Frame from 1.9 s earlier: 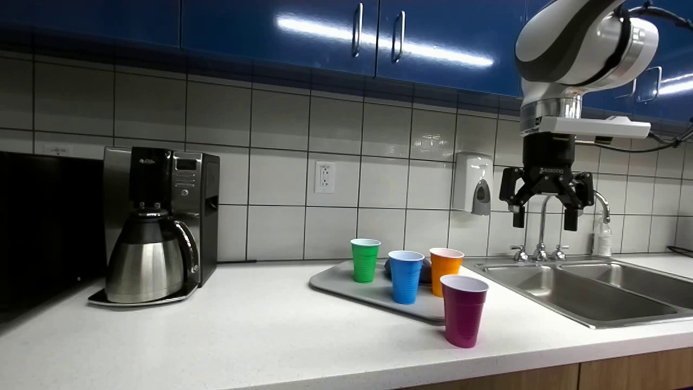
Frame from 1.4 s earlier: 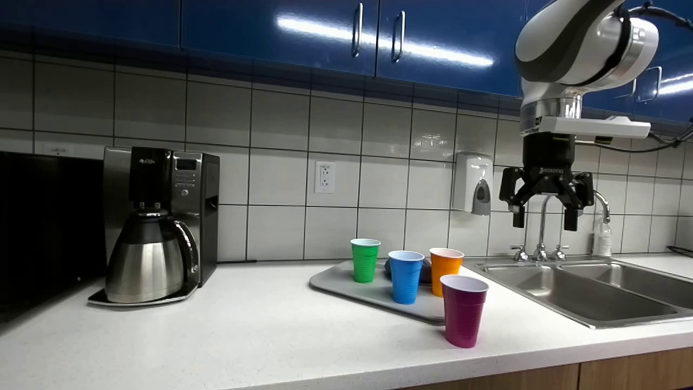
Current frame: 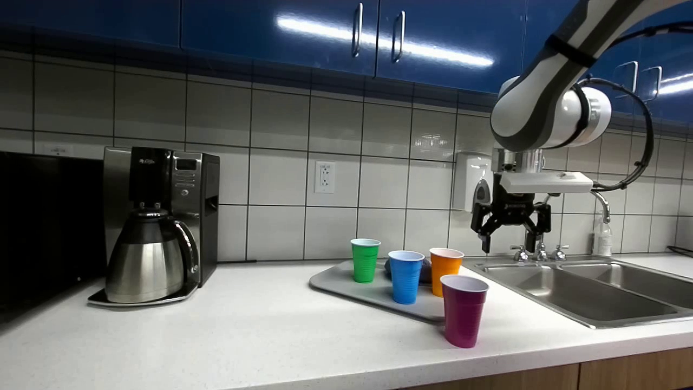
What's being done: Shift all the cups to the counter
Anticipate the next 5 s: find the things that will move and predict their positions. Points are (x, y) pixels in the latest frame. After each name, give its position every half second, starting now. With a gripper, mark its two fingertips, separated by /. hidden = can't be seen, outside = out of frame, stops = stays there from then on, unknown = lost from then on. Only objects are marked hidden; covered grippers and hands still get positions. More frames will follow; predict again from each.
orange plastic cup: (446, 272) (446, 272) (446, 272) (446, 272) (446, 272) (444, 272) (443, 272) (446, 272) (444, 270) (443, 266) (444, 256)
gripper: (527, 250)/(488, 252) (522, 250)/(484, 251) (508, 248)/(471, 248) (492, 246)/(458, 244) (476, 257)/(444, 254) (468, 269)/(436, 265) (469, 270)/(438, 266) (465, 272)/(449, 270) (458, 269)/(457, 269) (458, 267)/(457, 267) (457, 255)/(456, 255)

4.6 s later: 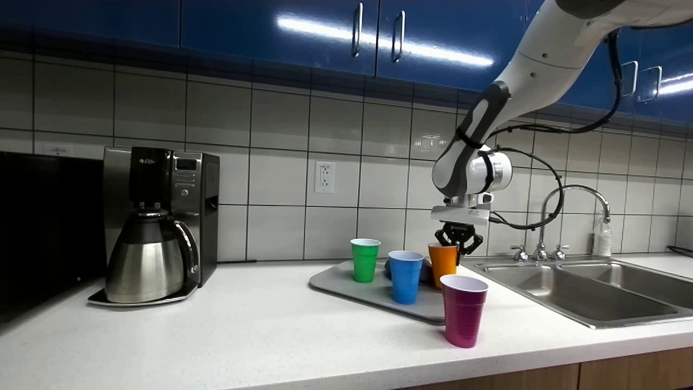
orange plastic cup: (443, 265) (445, 254) (454, 250) (467, 253) (480, 262) (492, 270) (497, 276) stops
gripper: (458, 265)/(456, 265) (458, 253)/(456, 253) (468, 249)/(467, 249) (480, 253)/(479, 253) (497, 262)/(495, 262) (509, 270)/(507, 270) (513, 276)/(512, 276) (514, 281)/(511, 280) (525, 280)/(500, 275) (531, 274)/(494, 265) (528, 266)/(493, 256)

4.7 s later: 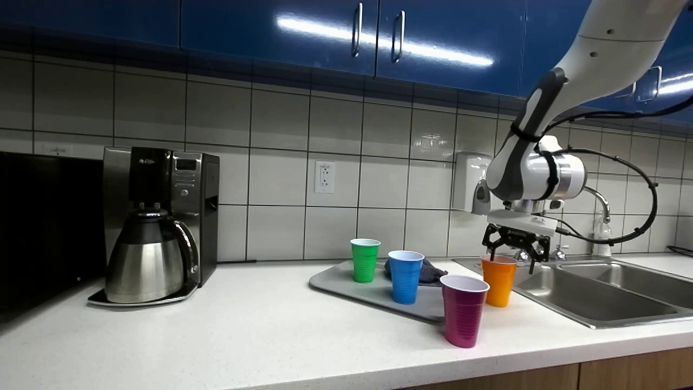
gripper: (530, 271)/(494, 262) (526, 262)/(491, 253) (513, 250)/(479, 240) (493, 242)/(460, 233) (473, 240)/(441, 231) (454, 239)/(422, 230) (440, 248)/(408, 239) (435, 258)/(403, 250) (435, 268)/(403, 261) (432, 273)/(404, 266) (422, 274)/(412, 271)

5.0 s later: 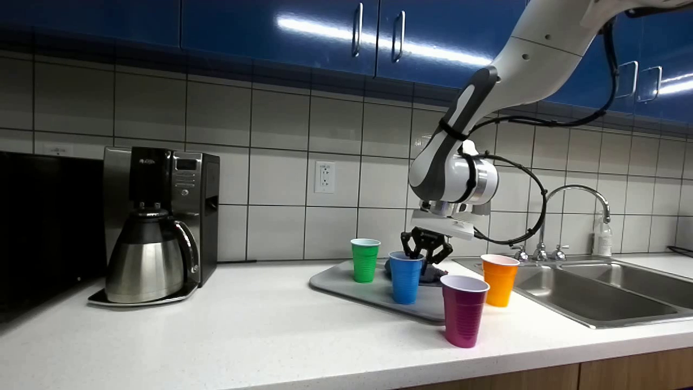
blue plastic cup: (405, 276) (404, 274) (404, 268) (410, 258) (417, 250) (431, 252) (445, 253) (453, 260) (464, 265) (480, 268) (493, 275)
gripper: (422, 274)/(412, 271) (418, 272)/(417, 272) (418, 266)/(417, 266) (420, 254)/(419, 254) (430, 248)/(430, 248) (443, 248)/(442, 247) (460, 253)/(459, 253) (468, 259)/(468, 259) (479, 264)/(478, 264) (495, 266)/(495, 266) (509, 273)/(509, 273)

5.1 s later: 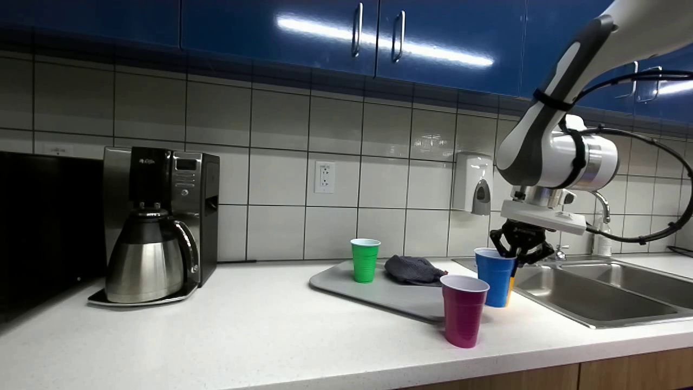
blue plastic cup: (495, 276) (500, 284) (502, 290) stops
gripper: (511, 275)/(510, 275) (517, 282)/(516, 282) (519, 287)/(518, 287) (519, 290)/(519, 290) (530, 292)/(509, 287) (543, 290)/(499, 280) (541, 285)/(498, 275) (537, 273)/(495, 263) (523, 260)/(483, 251) (495, 243)/(458, 235) (467, 235)/(434, 227)

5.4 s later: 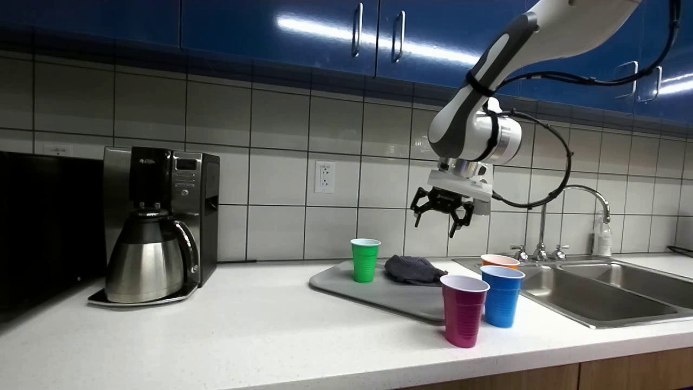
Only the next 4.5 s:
gripper: (449, 236)/(417, 227) (426, 239)/(397, 231) (408, 238)/(381, 230) (394, 242)/(367, 235) (388, 249)/(361, 243) (391, 257)/(364, 252) (386, 261)/(369, 258) (376, 261)/(374, 261) (375, 260)/(374, 259) (374, 252)/(374, 252)

